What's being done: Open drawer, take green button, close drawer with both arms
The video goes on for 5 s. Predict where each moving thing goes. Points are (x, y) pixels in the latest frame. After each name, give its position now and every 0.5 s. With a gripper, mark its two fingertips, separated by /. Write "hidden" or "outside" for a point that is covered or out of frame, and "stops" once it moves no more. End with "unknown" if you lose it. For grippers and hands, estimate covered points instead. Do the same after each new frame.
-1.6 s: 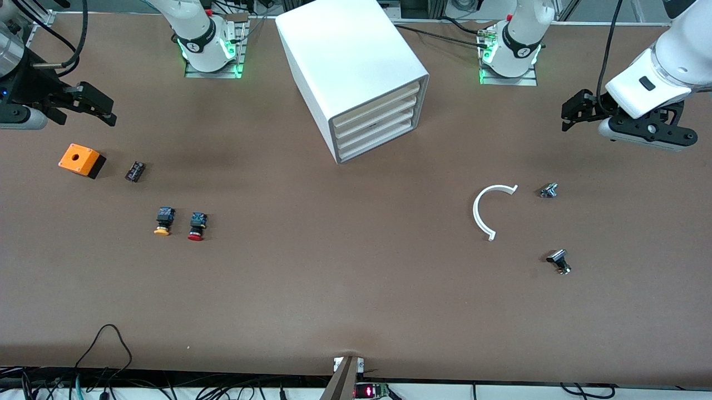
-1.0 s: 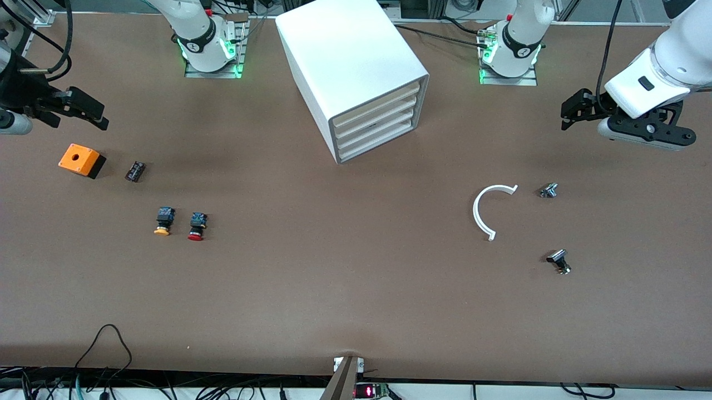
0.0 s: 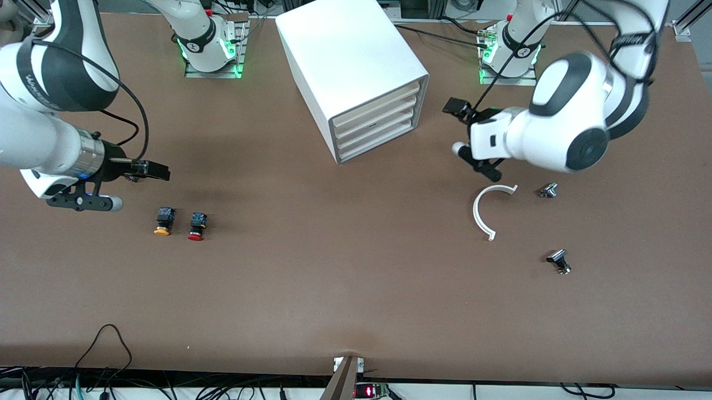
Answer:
white bottom drawer: (360, 110) (360, 110) (360, 110) (360, 110) (360, 110) (360, 110) (360, 110) (368, 122) (380, 140) (388, 151) (389, 153)
robot's left gripper: (444, 110)/(468, 130) (419, 138)/(432, 158) (401, 134)/(411, 152) (392, 128)/(399, 141) (389, 124)/(394, 135) (385, 122)/(390, 133) (383, 124)/(384, 127) (387, 130)/(389, 134) (409, 166)/(410, 169) (416, 179)/(417, 183) (433, 182)/(438, 199)
robot's right gripper: (131, 173)/(167, 177) (178, 179)/(210, 191) (222, 181)/(251, 197) (252, 183)/(279, 202) (278, 186)/(302, 209) (299, 190)/(322, 216) (320, 189)/(340, 217) (341, 190)/(358, 218) (358, 181)/(374, 209) (375, 164)/(392, 189) (381, 157)/(398, 181)

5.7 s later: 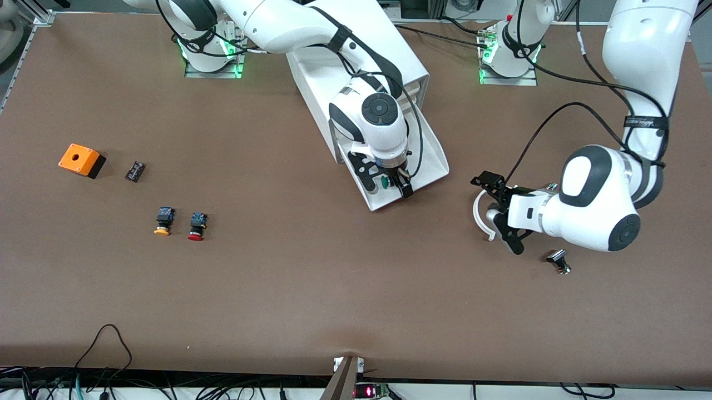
white bottom drawer: (390, 156) (390, 156) (390, 156) (390, 156) (390, 156) (390, 156) (390, 156) (390, 156) (384, 146) (371, 125) (365, 116)
green push button: (390, 179) (390, 179) (389, 179) (365, 185) (319, 199) (261, 216) (235, 224) stops
robot's left gripper: (473, 181)/(489, 205) (506, 186)/(536, 207) (518, 194)/(551, 213) (507, 194)/(542, 210) (487, 207)/(524, 211) (451, 222)/(483, 220) (427, 212)/(457, 207) (409, 205)/(436, 198) (398, 191)/(425, 185) (385, 170)/(411, 165) (372, 153)/(399, 148)
robot's right gripper: (390, 169)/(404, 193) (396, 172)/(405, 186) (397, 173)/(404, 183) (384, 173)/(392, 184) (324, 186)/(338, 193) (253, 215)/(269, 215) (221, 229)/(235, 226) (220, 222)/(233, 220) (217, 223)/(235, 220) (188, 228)/(219, 224) (155, 214)/(190, 210)

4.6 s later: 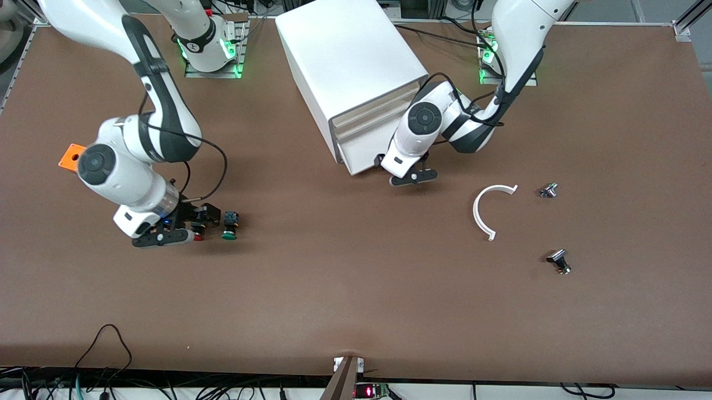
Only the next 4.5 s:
white bottom drawer: (369, 122) (364, 115) (360, 110) stops
robot's left gripper: (383, 167)/(410, 163) (372, 152)/(399, 147) (370, 146)/(397, 142) (371, 144)/(397, 139) (380, 153)/(408, 147) (450, 165)/(486, 162) (533, 167)/(575, 172) (594, 152)/(637, 157) (583, 138)/(626, 144) unknown
robot's right gripper: (184, 228)/(216, 224) (150, 211)/(186, 207) (117, 179)/(156, 175) (85, 150)/(127, 148) (56, 123)/(103, 125) (56, 112)/(103, 118) (49, 109)/(97, 114) stops

